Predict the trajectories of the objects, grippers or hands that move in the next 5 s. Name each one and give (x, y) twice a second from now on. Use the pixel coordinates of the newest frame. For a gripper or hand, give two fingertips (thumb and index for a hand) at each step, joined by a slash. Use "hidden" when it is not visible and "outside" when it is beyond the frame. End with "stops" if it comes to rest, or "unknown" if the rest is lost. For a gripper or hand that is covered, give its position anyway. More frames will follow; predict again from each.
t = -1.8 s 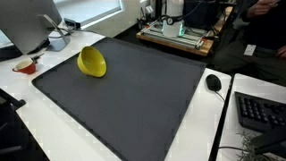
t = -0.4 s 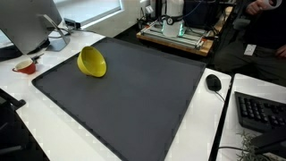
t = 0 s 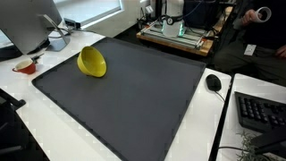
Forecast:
human hand on the left: (256, 13)/(257, 20) (264, 5)/(265, 9) (268, 7)/(269, 11) (268, 22)/(267, 31) (265, 27)/(260, 38) (256, 26)/(251, 37) (250, 32)/(246, 42) (247, 35)/(243, 45) (248, 33)/(244, 42) (257, 28)/(248, 37) (257, 32)/(250, 42)
gripper: outside (124, 2)/(131, 7) (125, 4)/(131, 9) (125, 10)/(135, 16) (127, 23)/(141, 32) (127, 27)/(141, 36) (125, 31)/(140, 39) (116, 34)/(129, 41) (110, 35)/(120, 41) (114, 40)/(123, 44) (114, 44)/(120, 45)

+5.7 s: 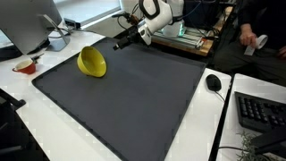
yellow bowl: (92, 62) (92, 62) (92, 62) (92, 61) (92, 61) (92, 61) (90, 63) (89, 63) (89, 61) (89, 56) (90, 52)
human hand on the left: (257, 38)/(253, 47) (245, 42)/(241, 51) (253, 34)/(250, 42) (250, 34)/(248, 42) (247, 35)/(246, 43) (246, 35)/(245, 44) (246, 35)/(245, 43) (250, 30)/(249, 38) (256, 22)/(254, 32) (259, 20)/(255, 31) (262, 18)/(256, 30)
gripper: (114, 49)/(120, 48) (111, 56)/(116, 54) (100, 55)/(106, 54) (100, 56)/(107, 55) (99, 59)/(104, 58) (99, 59)/(101, 59) (100, 61)/(100, 61) (99, 61)/(100, 61) (99, 58)/(99, 58) (99, 53)/(100, 53) (100, 49)/(100, 49)

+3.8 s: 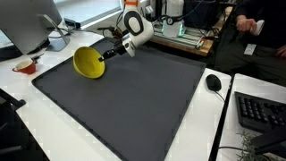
yellow bowl: (89, 63) (89, 58) (90, 53) (90, 49) (90, 49) (90, 49) (90, 51) (91, 55) (91, 59) (92, 62) (92, 62)
human hand on the left: (255, 23)/(254, 32) (258, 21)/(255, 31) (261, 19)/(256, 31) (264, 17)/(257, 30) (262, 17)/(257, 28) (260, 17)/(257, 26) (258, 19)/(255, 28) (254, 24)/(251, 33) (251, 30)/(247, 38) (251, 30)/(247, 39) (255, 23)/(253, 32)
gripper: (99, 60)/(100, 60) (99, 55)/(99, 55) (100, 50)/(100, 51) (101, 49)/(101, 49) (101, 49)/(101, 49) (101, 49)/(101, 49) (101, 49)/(101, 49) (104, 54)/(104, 54) (101, 57)/(101, 57) (101, 59)/(102, 59) (100, 59)/(104, 59)

